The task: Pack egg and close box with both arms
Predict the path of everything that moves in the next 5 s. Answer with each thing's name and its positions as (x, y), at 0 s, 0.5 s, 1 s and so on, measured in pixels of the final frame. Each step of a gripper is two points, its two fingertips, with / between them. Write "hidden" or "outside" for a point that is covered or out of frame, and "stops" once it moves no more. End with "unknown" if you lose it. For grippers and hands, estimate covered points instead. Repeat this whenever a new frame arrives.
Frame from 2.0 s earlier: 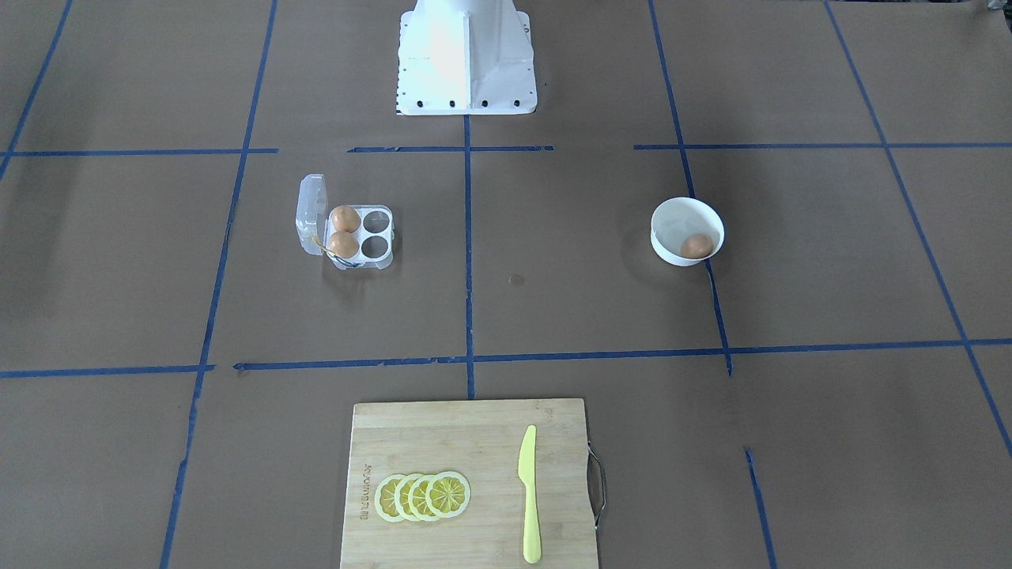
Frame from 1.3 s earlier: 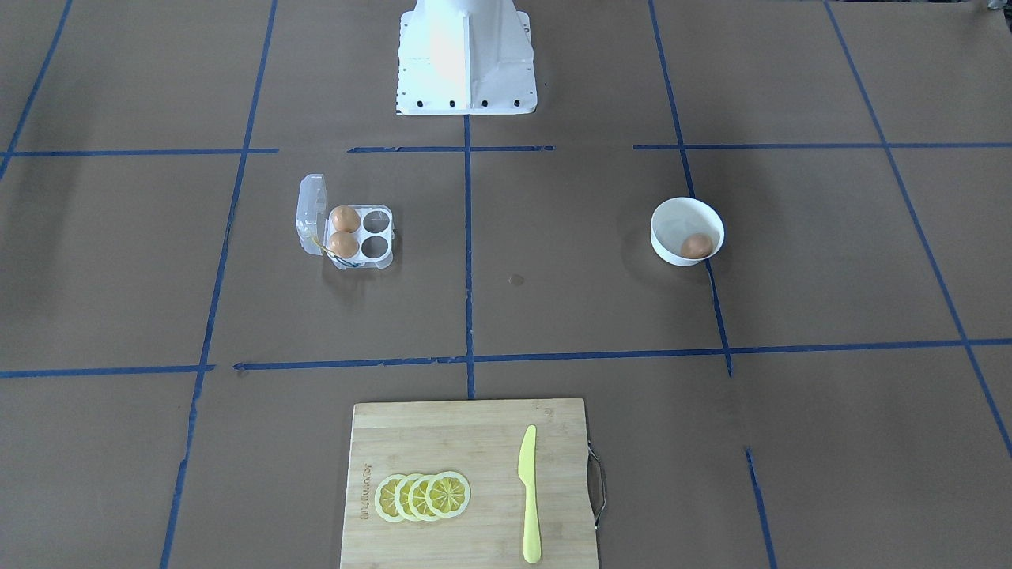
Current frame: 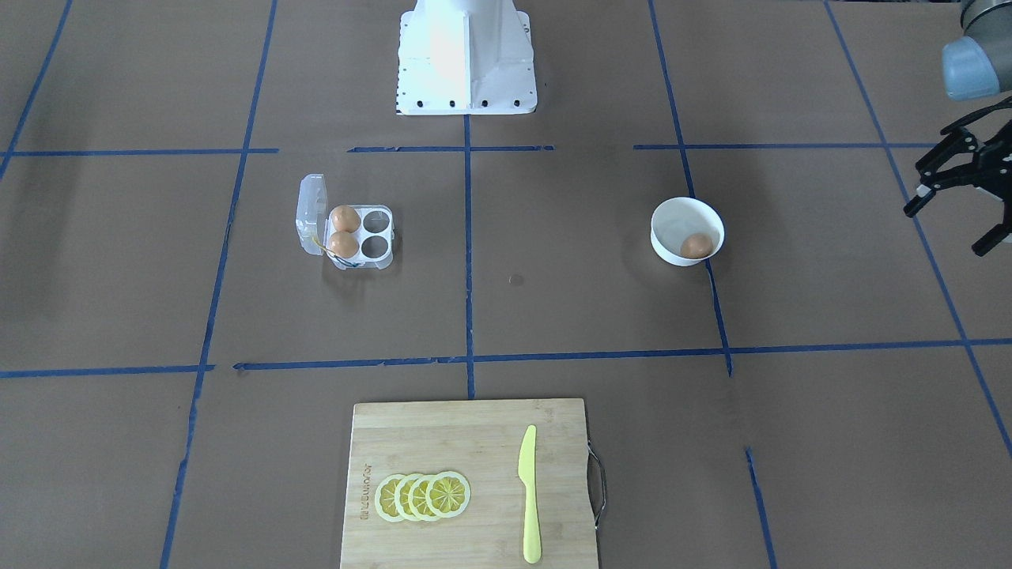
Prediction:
robot's left gripper: (976, 251)/(911, 216) (854, 253)/(795, 233) (744, 237)/(701, 222) (721, 238)/(683, 222) (718, 248)/(680, 232) (710, 251)/(673, 234) (706, 249)/(669, 232) (704, 249)/(669, 233) (701, 248)/(667, 232) (696, 246)/(663, 230) (691, 246)/(659, 231)

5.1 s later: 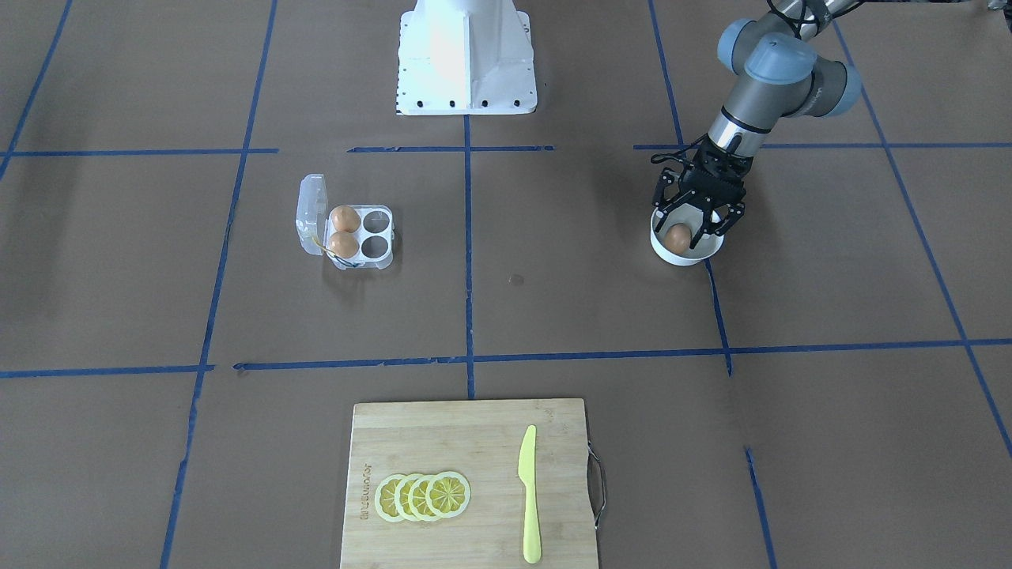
brown egg: (678, 237) (673, 234) (669, 231) (664, 228) (663, 230) (663, 234) (663, 238) (628, 237) (524, 226) (465, 220) (411, 214)
robot's left gripper: (690, 246)/(659, 231) (689, 246)/(657, 230) (682, 242)/(654, 228) (679, 240)/(650, 224) (676, 241)/(650, 226) (675, 242)/(652, 229) (706, 249)/(682, 234) (637, 252)/(614, 231) (534, 238)/(516, 213) (432, 221)/(419, 197) (385, 220)/(373, 197)

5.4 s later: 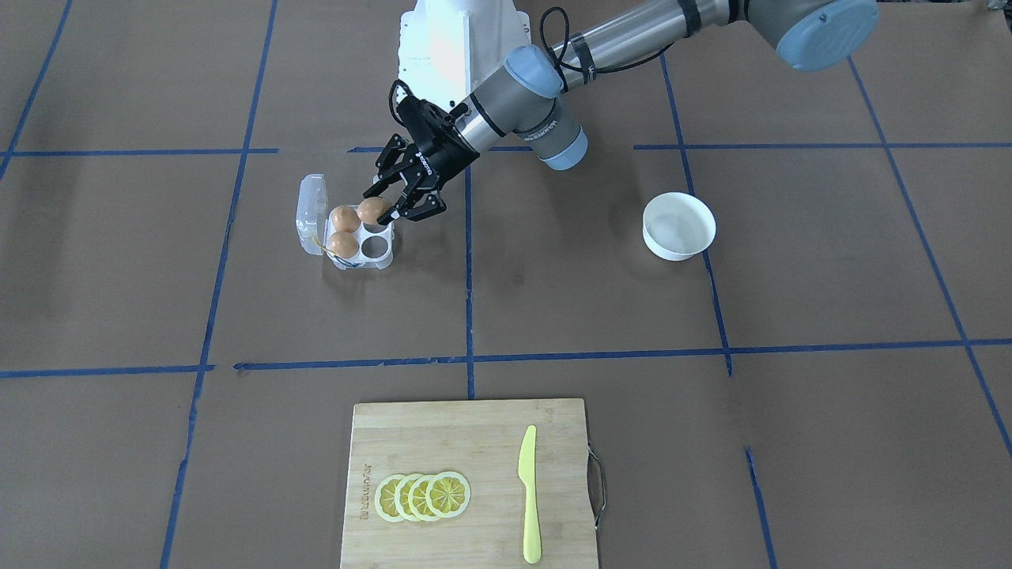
robot's left gripper: (380, 222)/(368, 201) (375, 221)/(364, 199) (372, 221)/(359, 196) (377, 225)/(358, 189) (380, 228)/(352, 181) (452, 243)/(412, 199) (639, 287)/(578, 256) (939, 313)/(861, 308) outside outside outside
robot's right gripper: outside outside outside outside outside outside outside outside (62, 218)/(62, 218) (238, 218)/(238, 218) (370, 203)/(370, 203)

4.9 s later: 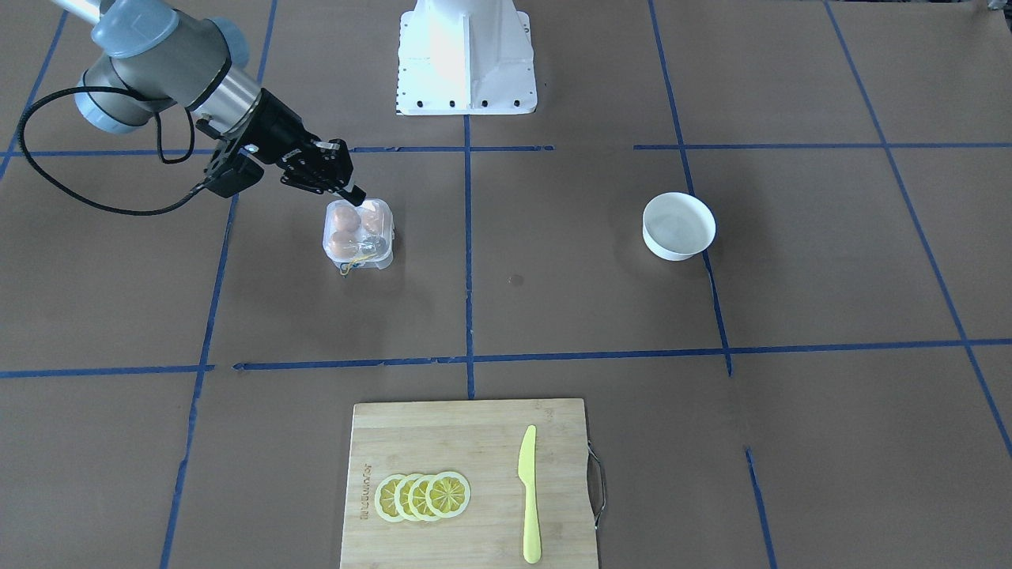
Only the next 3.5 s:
robot's right gripper: (361, 204)/(361, 204) (324, 240)/(324, 240) (175, 280)/(175, 280) outside outside outside outside outside

